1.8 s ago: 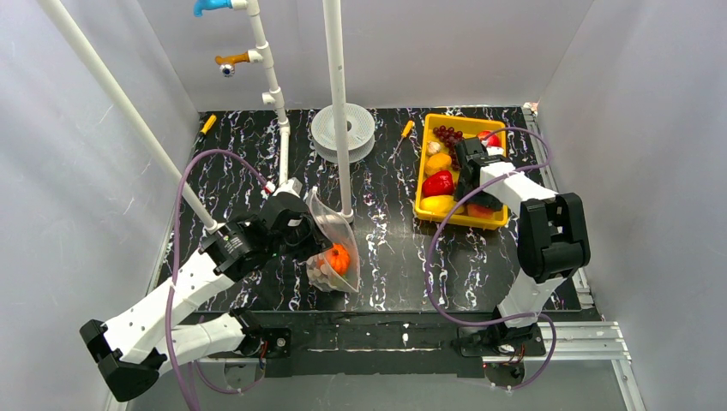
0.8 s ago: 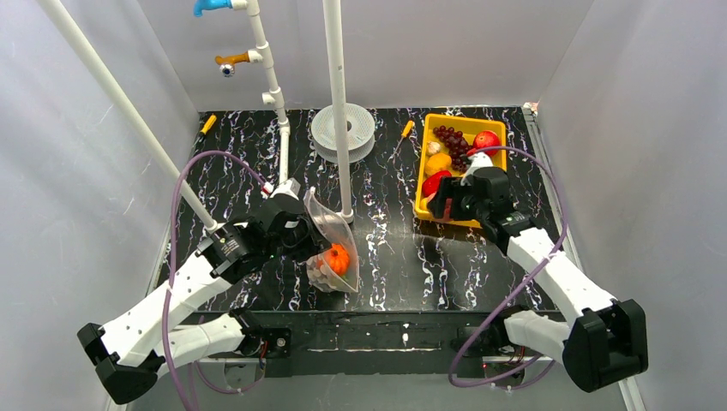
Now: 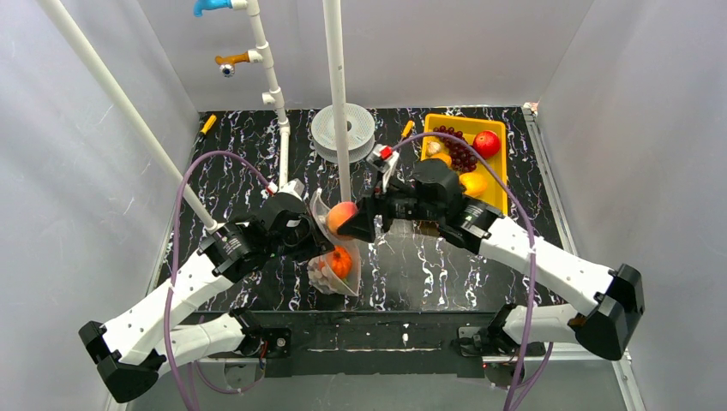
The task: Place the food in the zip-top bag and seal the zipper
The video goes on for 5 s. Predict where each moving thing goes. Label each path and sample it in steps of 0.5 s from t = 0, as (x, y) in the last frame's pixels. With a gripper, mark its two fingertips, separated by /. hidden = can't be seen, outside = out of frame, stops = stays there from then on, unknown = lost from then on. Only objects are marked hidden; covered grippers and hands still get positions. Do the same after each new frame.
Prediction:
clear dotted zip-top bag: (335, 250) (337, 251) (338, 252) (340, 252) (341, 252) (341, 248) (339, 241) (324, 251) (323, 258) stops
peach: (343, 219) (340, 219) (337, 219) (348, 255) (352, 265) (353, 262) (344, 254) (311, 263) (309, 271) stops
small orange pumpkin: (338, 262) (340, 259) (341, 257) (339, 256) (338, 255) (339, 252) (335, 237) (294, 256) (291, 267) stops
robot's right gripper: (338, 230)/(350, 211) (329, 231)/(348, 214) (340, 225)/(364, 210) (324, 225)/(348, 208) (334, 221)/(360, 204) (361, 238)/(377, 229) (360, 223)/(360, 223) (351, 222)/(351, 222) (344, 222)/(348, 219) (356, 211)/(368, 203) (420, 177)/(445, 175)

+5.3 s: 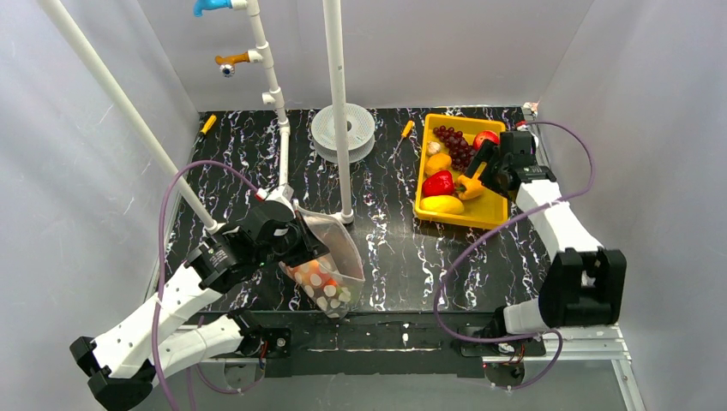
clear dotted zip-top bag: (324, 260) (324, 261) (325, 261) (324, 261) (324, 261) (324, 261) (328, 259) (339, 257) stops
peach: (311, 272) (313, 271) (313, 270) (311, 271) (310, 271) (311, 271) (317, 269) (338, 260) stops
small orange pumpkin: (294, 269) (295, 268) (295, 267) (295, 268) (294, 268) (295, 267) (305, 262) (338, 245) stops
yellow bell pepper: (469, 186) (469, 187) (469, 187) (469, 187) (469, 182) (457, 173) (413, 196) (387, 196) (349, 220) stops
robot's right gripper: (469, 173)/(497, 189) (464, 176)/(486, 194) (465, 173)/(483, 196) (466, 175)/(481, 194) (467, 168)/(484, 186) (433, 181)/(453, 190) (409, 201)/(427, 199) (371, 216)/(380, 206) (346, 236)/(355, 223) (348, 234)/(365, 220) (343, 232)/(363, 217)

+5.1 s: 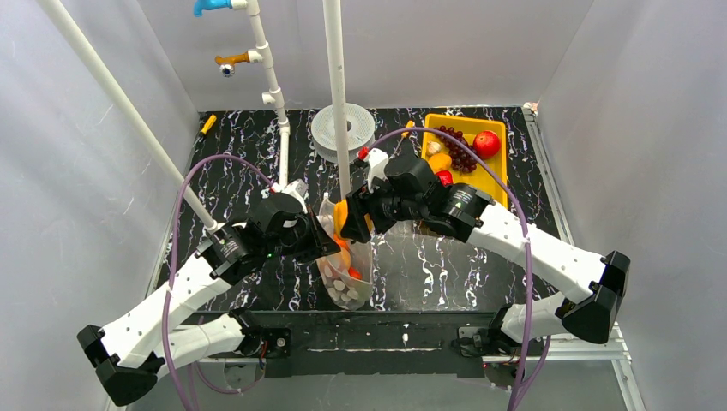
peach: (340, 260) (325, 273) stops
small orange pumpkin: (340, 246) (330, 249) stops
yellow bell pepper: (350, 220) (353, 264) (353, 269) stops
yellow mango: hidden hidden hidden hidden (442, 204) (442, 204) (442, 206) (443, 205) (443, 202) (428, 200) (390, 204)
robot's right gripper: (343, 232)/(363, 217) (341, 232)/(365, 214) (352, 220)/(378, 201) (415, 183)/(451, 182) (446, 185)/(474, 203) (444, 184)/(466, 207) (435, 195)/(453, 216) (438, 199)/(452, 216) (454, 177)/(469, 196) (408, 191)/(423, 197) (373, 212)/(383, 200)

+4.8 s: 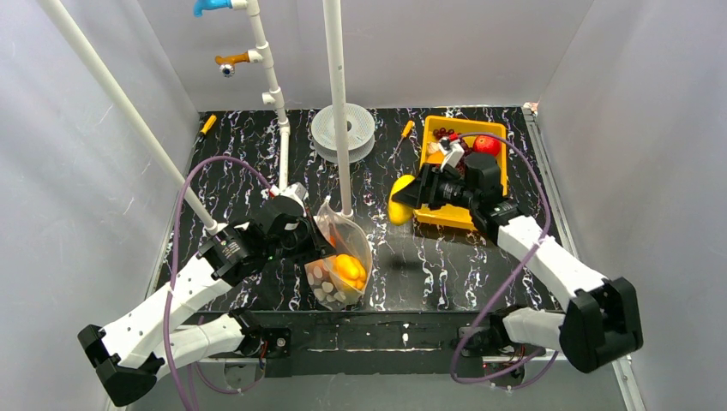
small orange pumpkin: (325, 245) (330, 244) hidden hidden hidden hidden (302, 269) hidden (307, 266) hidden hidden
yellow mango: (401, 200) (368, 214) (354, 220) (353, 226) (356, 233) (352, 237) (344, 237) (344, 247) (336, 242) (340, 249) (341, 250)
robot's right gripper: (393, 195)/(407, 195) (360, 220)/(369, 203) (342, 225)/(356, 210) (337, 228)/(357, 209) (338, 226)/(362, 204) (325, 236)/(338, 224) (340, 229)/(359, 212) (359, 214)/(386, 194) (357, 216)/(386, 198) (399, 184)/(432, 181) (439, 180)/(467, 194)

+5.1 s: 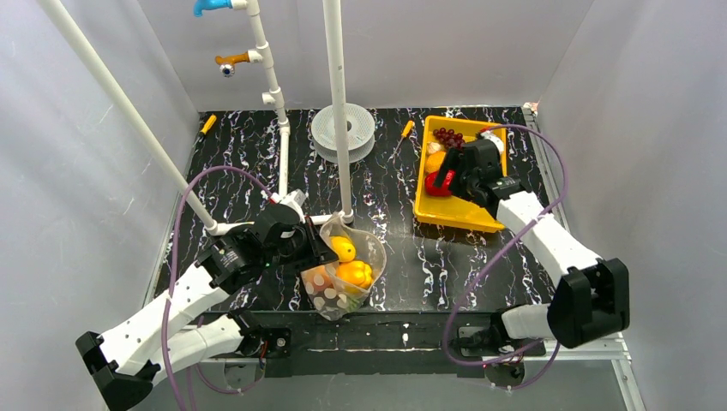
red bell pepper: (440, 183) (440, 183) (440, 184) (440, 184) (425, 188) (405, 195) (371, 234) (362, 251) (369, 258) stops
robot's right gripper: (437, 180)/(466, 193) (444, 179)/(464, 202) (440, 168)/(457, 191) (438, 171)/(453, 192) (445, 160)/(463, 180) (431, 174)/(453, 183) (374, 218)/(392, 207) (350, 250)/(367, 230) (349, 255)/(367, 232) (359, 233)/(378, 217) (351, 238)/(363, 224)

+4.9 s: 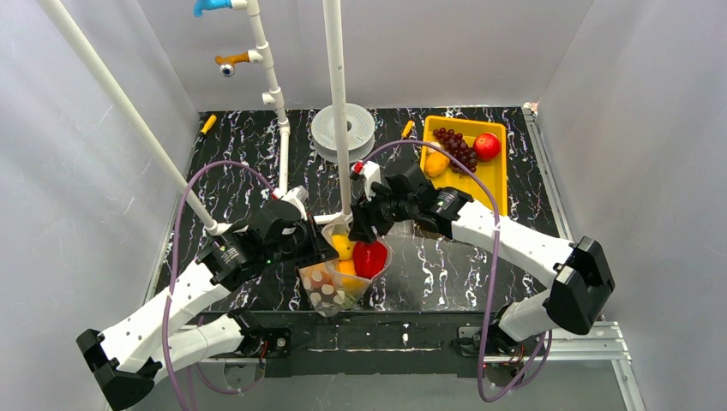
clear dotted zip-top bag: (344, 267) (343, 267) (369, 258) (369, 264) (372, 263) (376, 263) (377, 263) (378, 268) (379, 268) (368, 263) (367, 262)
peach: (319, 275) (318, 275) (354, 253) (362, 253) hidden hidden hidden (371, 253) (369, 252) hidden hidden
small orange pumpkin: hidden hidden hidden (376, 245) (383, 241) (386, 240) hidden (396, 241) (394, 239) (390, 234) (380, 230)
yellow bell pepper: (353, 272) (353, 271) (380, 272) (379, 284) (382, 279) (385, 276) (388, 273) (392, 279) (393, 279) (386, 275) (383, 267)
yellow mango: (341, 248) (340, 248) (372, 242) (376, 252) (382, 250) (386, 246) (392, 242) (389, 247) (387, 246) (378, 243) (372, 240)
red bell pepper: (369, 258) (369, 254) (376, 268) (362, 279) (363, 277) (364, 276) (364, 274) (365, 278) (366, 277) (356, 275) (354, 276)
robot's left gripper: (337, 253)/(337, 253) (339, 253)/(339, 253) (362, 248)/(362, 248) (355, 252)/(355, 252) (354, 254)/(365, 258) (365, 243)/(393, 269) (369, 239)/(381, 248) (365, 242)/(365, 242) (364, 239)/(364, 239) (355, 244)/(381, 262) (354, 244)/(381, 265)
robot's right gripper: (349, 237)/(360, 225) (348, 223)/(348, 223) (379, 206)/(379, 206) (388, 225)/(388, 225) (393, 224)/(393, 224) (390, 218)/(390, 218) (390, 217)/(391, 218) (375, 233)/(403, 232) (399, 274)/(412, 270) (384, 256)/(384, 256) (366, 244)/(366, 244)

